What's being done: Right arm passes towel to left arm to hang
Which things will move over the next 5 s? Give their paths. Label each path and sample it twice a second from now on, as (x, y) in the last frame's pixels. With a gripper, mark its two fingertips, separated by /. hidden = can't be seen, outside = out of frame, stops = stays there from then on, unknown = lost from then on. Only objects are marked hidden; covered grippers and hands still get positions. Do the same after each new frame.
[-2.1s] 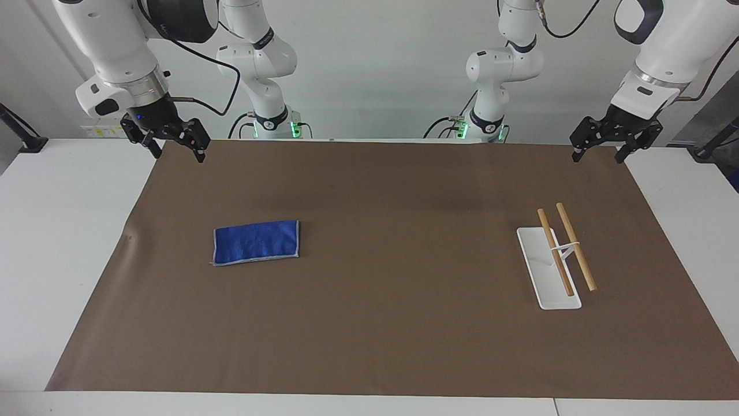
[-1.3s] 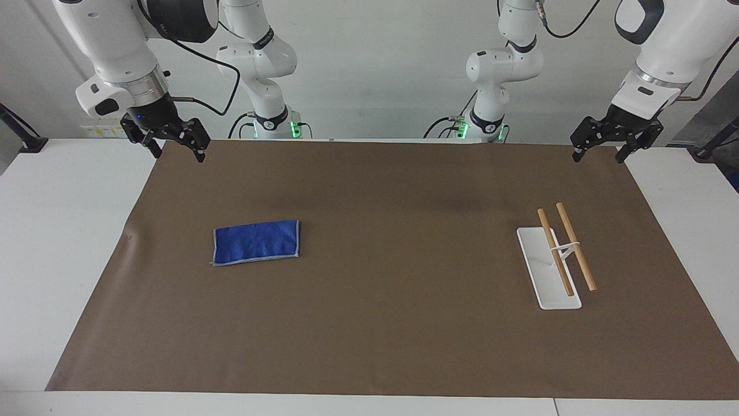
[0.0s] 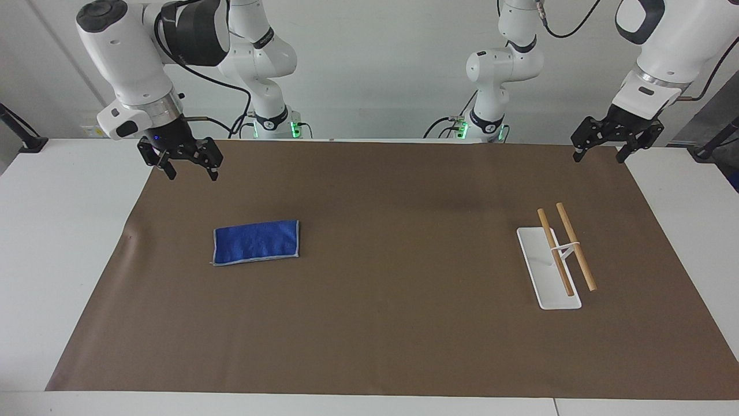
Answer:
blue towel: (256, 242) (256, 242) (256, 242) (256, 242) (259, 243) (272, 252) (282, 238) (300, 210) (340, 184) (382, 174) (393, 180)
robot's left gripper: (579, 159)/(618, 159) (579, 159)/(618, 159) (579, 159)/(619, 159) (579, 159)/(619, 159) (579, 159)/(619, 159) (579, 159)/(619, 159) (576, 159)/(616, 159) (562, 163)/(597, 156) (507, 170)/(524, 154) (462, 178)/(452, 160) (431, 180)/(420, 160)
robot's right gripper: (174, 177)/(213, 178) (206, 225)/(242, 222) (223, 248)/(255, 242) (227, 247)/(258, 241) (239, 247)/(248, 246) (252, 246)/(253, 246) (272, 228)/(274, 228) (292, 197)/(293, 197) (324, 175)/(324, 176) (369, 170)/(369, 170) (379, 180)/(379, 181)

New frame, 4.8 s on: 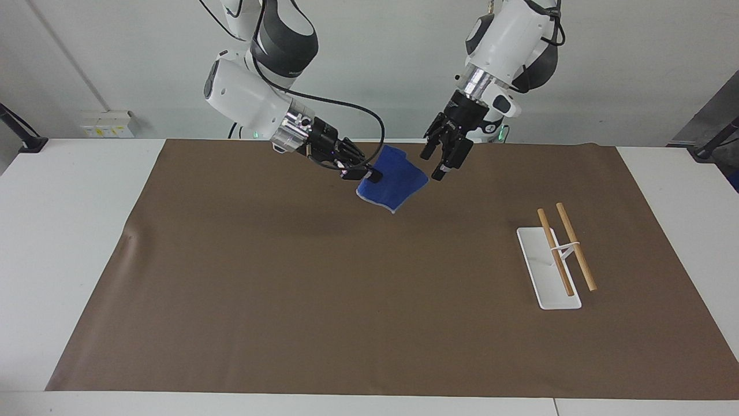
blue towel: (393, 179) (394, 181) (394, 183) (398, 183) (397, 184) (413, 208) (451, 227) (497, 233) (533, 233) (553, 235) (554, 243)
robot's left gripper: (436, 178)/(425, 159) (431, 182)/(420, 163) (434, 192)/(421, 173) (427, 199)/(416, 180) (417, 193)/(416, 191) (422, 196)/(422, 195) (478, 219)/(478, 218) (505, 224)/(506, 224) (545, 226)/(546, 226) (580, 235)/(580, 235) (566, 239)/(566, 239)
robot's right gripper: (379, 177)/(380, 178) (380, 180)/(380, 181) (380, 181)/(380, 182) (384, 180)/(384, 181) (384, 179)/(385, 182) (381, 170)/(384, 186) (351, 179)/(372, 183) (289, 203)/(325, 201) (248, 190)/(287, 190) (178, 169)/(218, 174) (163, 159)/(202, 165)

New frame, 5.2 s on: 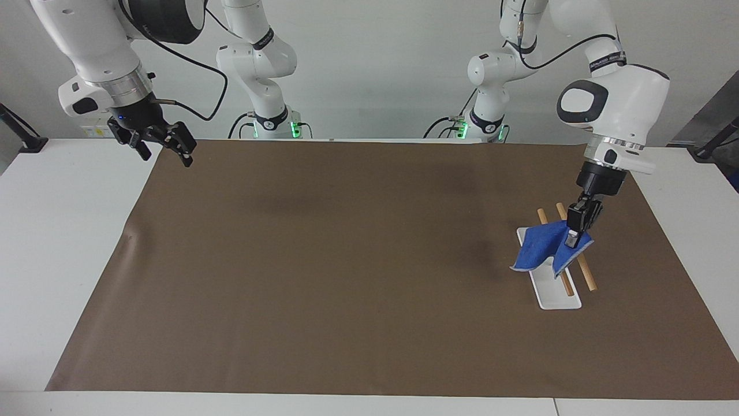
blue towel: (551, 248) (570, 256) (586, 255) (591, 253) (578, 251) (566, 249) (559, 250) stops
robot's left gripper: (571, 245)/(572, 245) (596, 257)/(596, 257) (620, 255)/(620, 255) (628, 252)/(629, 252) (610, 248)/(612, 247) (604, 245)/(612, 239) (607, 241)/(622, 234) (580, 226)/(600, 223) (597, 192)/(622, 188) (570, 162)/(604, 158) (559, 152)/(597, 148)
robot's right gripper: (149, 158)/(188, 164) (157, 158)/(196, 163) (164, 158)/(204, 162) (164, 155)/(204, 160) (167, 150)/(207, 155) stops

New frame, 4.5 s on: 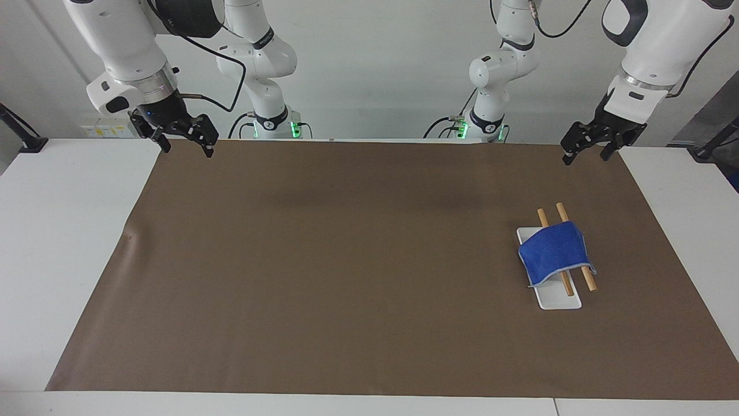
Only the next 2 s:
robot's left gripper: (567, 162)/(602, 157) (559, 151)/(598, 147) (560, 151)/(598, 147) stops

